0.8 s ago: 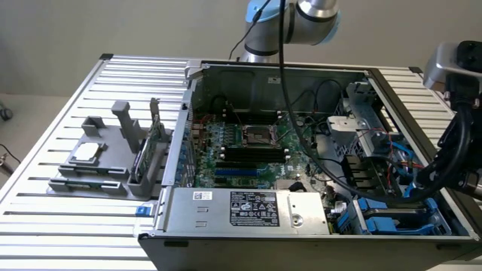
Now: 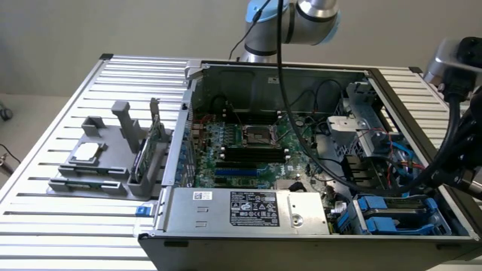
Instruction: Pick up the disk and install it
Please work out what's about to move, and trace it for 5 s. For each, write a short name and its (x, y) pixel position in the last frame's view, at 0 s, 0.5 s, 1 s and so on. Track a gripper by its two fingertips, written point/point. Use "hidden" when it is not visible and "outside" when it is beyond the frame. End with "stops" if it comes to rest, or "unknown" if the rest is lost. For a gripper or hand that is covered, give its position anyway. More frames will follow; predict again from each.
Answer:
gripper: (425, 187)/(425, 187) (426, 187)/(426, 187) (428, 187)/(428, 188) (429, 188)/(429, 188) (430, 188)/(430, 188) (432, 188)/(431, 189) (433, 189)/(433, 189) (434, 189)/(434, 189) stops

